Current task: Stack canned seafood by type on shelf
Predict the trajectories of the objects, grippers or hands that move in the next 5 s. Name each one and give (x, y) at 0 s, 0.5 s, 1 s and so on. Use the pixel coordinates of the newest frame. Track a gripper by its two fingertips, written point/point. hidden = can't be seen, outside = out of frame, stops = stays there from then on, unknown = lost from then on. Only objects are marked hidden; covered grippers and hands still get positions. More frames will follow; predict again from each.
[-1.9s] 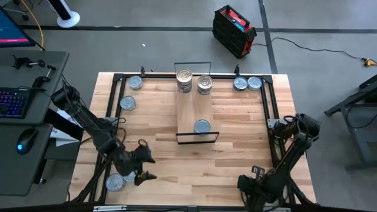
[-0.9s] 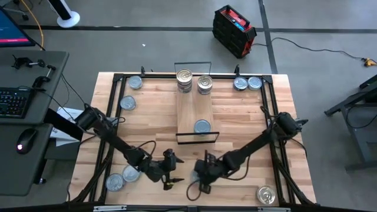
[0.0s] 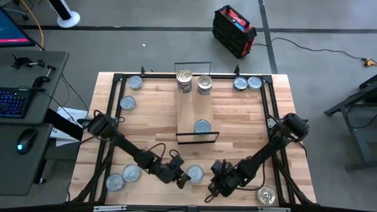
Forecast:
flat can with gray lid: (195, 174) (195, 174) (193, 175) (191, 176) (189, 178) (186, 179) hidden hidden hidden hidden (214, 110)
robot's left gripper: (190, 179)/(190, 179) (191, 177)/(191, 177) (186, 176)/(186, 176) (186, 173)/(186, 173) (180, 167)/(180, 167) (166, 177)/(166, 177) (166, 176)/(166, 176) (170, 168)/(170, 168) (159, 146)/(159, 146) (148, 122)/(148, 122) (157, 117)/(157, 117)
robot's right gripper: (211, 180)/(211, 180) (206, 173)/(206, 173) (201, 172)/(201, 172) (196, 176)/(196, 176) (193, 174)/(193, 174) (185, 180)/(184, 175) (193, 181)/(187, 171) (194, 180)/(192, 175) (232, 185)/(231, 180) (239, 133)/(242, 129) (222, 111)/(222, 107)

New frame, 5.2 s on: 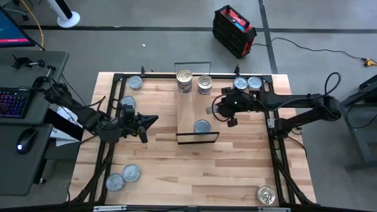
flat can with gray lid: (214, 110) (205, 120) (203, 124) stops
robot's left gripper: (159, 116)/(159, 116) (159, 105)/(159, 105) (157, 105)/(157, 105) (157, 105)/(157, 105) (157, 106)/(157, 106) (161, 119)/(161, 119) (159, 133)/(159, 133) (151, 170)/(151, 170) (165, 182)/(165, 182) (178, 183)/(178, 183) (179, 179)/(179, 179)
robot's right gripper: (216, 111)/(215, 107) (209, 119)/(207, 115) (208, 127)/(205, 123) (209, 128)/(202, 121) (212, 125)/(206, 117) (232, 119)/(230, 112) (244, 152)/(244, 151) (256, 189)/(256, 189) (266, 194)/(266, 194) (239, 186)/(239, 186) (192, 170)/(192, 170)

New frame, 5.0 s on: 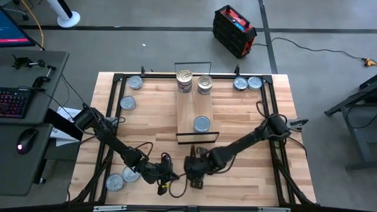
shiny silver can: hidden (195, 175) (194, 175) (190, 175) (186, 175) (183, 173) (182, 171) (182, 171) hidden hidden hidden
robot's left gripper: (179, 179)/(179, 179) (183, 171)/(183, 171) (185, 172)/(185, 172) (184, 173)/(184, 173) (180, 175)/(180, 175) (180, 173)/(180, 173) (186, 165)/(186, 165) (182, 167)/(182, 167) (169, 175)/(169, 175) (163, 174)/(163, 174) (163, 173)/(163, 173)
robot's right gripper: (192, 170)/(192, 170) (206, 179)/(206, 179) (204, 176)/(204, 176) (200, 177)/(200, 177) (192, 173)/(192, 173) (185, 169)/(185, 169) (183, 167)/(183, 167) (185, 161)/(185, 161) (197, 174)/(196, 165) (197, 173)/(194, 160) (198, 176)/(194, 164)

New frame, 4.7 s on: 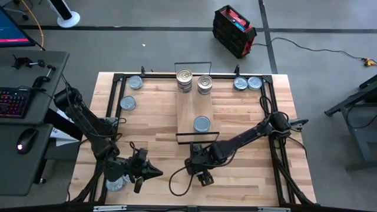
robot's left gripper: (163, 174)/(163, 174) (164, 172)/(164, 172) (146, 152)/(146, 152) (140, 142)/(140, 142) (146, 115)/(146, 115) (152, 96)/(152, 96) (153, 96)/(153, 96) (153, 97)/(153, 97) (154, 99)/(154, 99) (154, 99)/(154, 99) (154, 94)/(154, 94)
robot's right gripper: (197, 175)/(193, 162) (196, 176)/(193, 163) (200, 173)/(201, 166) (236, 157)/(238, 151) (231, 104)/(234, 99) (210, 80)/(209, 74) (206, 79)/(205, 74) (206, 82)/(205, 72) (203, 86)/(202, 75) (213, 82)/(216, 72) (240, 83)/(240, 83)

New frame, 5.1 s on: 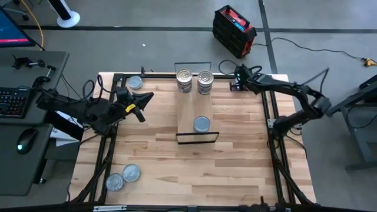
blue-labeled can: (240, 84) (240, 84) hidden hidden hidden (193, 179) (186, 177) (185, 176) (180, 174) (181, 172) (180, 170)
robot's left gripper: (154, 93)/(154, 93) (154, 93)/(154, 93) (155, 95)/(155, 95) (157, 129)/(157, 129) (150, 170)/(150, 170) (171, 184)/(171, 184) (181, 181)/(181, 181) (180, 173)/(180, 173) (176, 172)/(176, 172) (170, 167)/(170, 167) (156, 169)/(156, 169)
robot's right gripper: (242, 84)/(242, 84) (240, 84)/(240, 84) (238, 105)/(238, 105) (239, 139)/(239, 139) (231, 175)/(231, 175) (191, 180)/(191, 180) (200, 184)/(200, 184) (196, 179)/(196, 179) (187, 176)/(187, 176) (185, 169)/(185, 169) (181, 179)/(183, 174)

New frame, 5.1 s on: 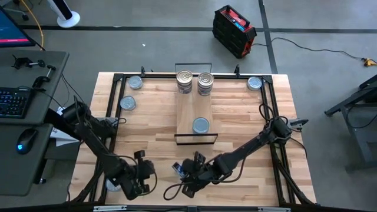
blue-labeled can: (179, 170) (178, 168) (176, 166) (174, 166) hidden (238, 126) (224, 116) (209, 106) (205, 105) (203, 106) (201, 110)
robot's left gripper: (155, 170)/(155, 170) (155, 171)/(155, 171) (156, 172)/(156, 172) (151, 163)/(151, 163) (144, 148)/(144, 148) (150, 133)/(150, 133) (158, 108)/(158, 108) (161, 101)/(161, 101) (161, 103)/(161, 103) (161, 103)/(161, 103) (161, 106)/(161, 106)
robot's right gripper: (181, 178)/(184, 171) (177, 174)/(183, 162) (177, 175)/(183, 166) (180, 173)/(182, 169) (234, 178)/(237, 174) (235, 124)/(238, 123) (216, 102)/(218, 102) (208, 104)/(209, 105) (205, 106)/(207, 107) (203, 110)/(209, 109) (206, 108)/(211, 104)

